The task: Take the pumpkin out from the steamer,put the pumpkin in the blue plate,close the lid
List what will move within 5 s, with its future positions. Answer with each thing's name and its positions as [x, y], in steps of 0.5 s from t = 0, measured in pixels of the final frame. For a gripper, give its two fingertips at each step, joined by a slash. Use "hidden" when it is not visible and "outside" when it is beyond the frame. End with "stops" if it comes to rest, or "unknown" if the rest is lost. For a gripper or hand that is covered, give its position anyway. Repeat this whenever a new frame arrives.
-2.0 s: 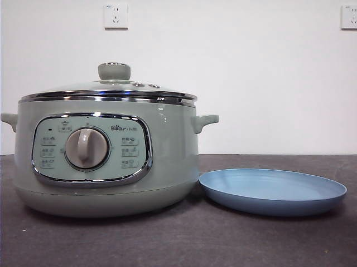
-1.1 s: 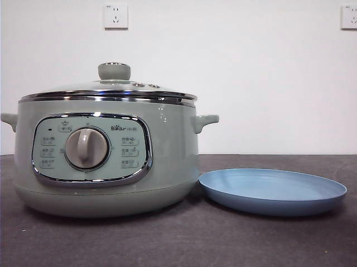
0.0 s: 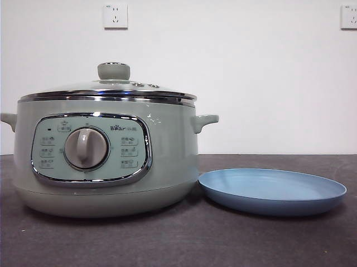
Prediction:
glass steamer lid: [108, 87] [108, 87] [108, 87] [108, 87] [108, 87] [108, 87] [108, 87] [108, 87] [108, 87] [94, 53] hidden
left gripper: outside outside outside outside outside [99, 37]/[127, 19] [104, 71]/[134, 63] [105, 79]/[133, 75] [105, 80]/[130, 77] [90, 42]/[114, 38] outside
right gripper: outside outside outside outside outside outside outside outside outside [312, 0]/[330, 19] [243, 5]/[279, 40]

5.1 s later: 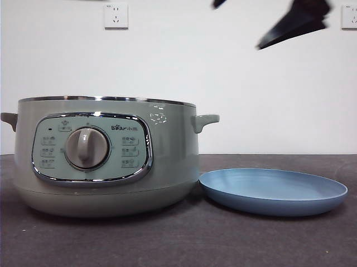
orange toy pumpkin: hidden hidden hidden hidden [138, 63] [275, 26] [296, 93] [280, 152] [275, 176] stops
right gripper: [214, 7]/[258, 48] [139, 40]/[189, 69] [85, 118]/[140, 123] [89, 142]/[143, 140] [110, 67]/[160, 69] [247, 33]/[297, 27] [267, 102]/[319, 94] [252, 159]/[303, 152] [244, 185]/[299, 176] [243, 154]/[302, 152] [245, 72]/[300, 83]

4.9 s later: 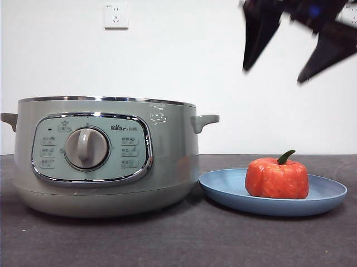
glass steamer lid: hidden [94, 55] [104, 78] [108, 88] stops
left gripper: outside [88, 39]/[116, 36] [100, 67]/[126, 65] [105, 81]/[130, 80] [94, 82]/[126, 78] outside outside outside outside outside outside
right gripper: [245, 72]/[300, 83] outside outside outside outside outside [309, 16]/[312, 22] [309, 20]/[312, 26] stops

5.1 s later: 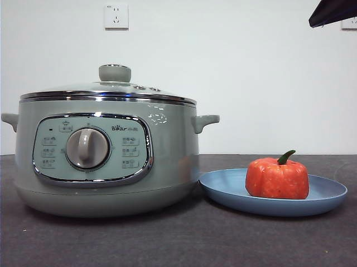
right gripper: [310, 21]/[312, 27] [310, 21]/[312, 27] [310, 21]/[312, 27] [310, 21]/[312, 27] [322, 11]/[325, 17] outside outside outside outside outside outside

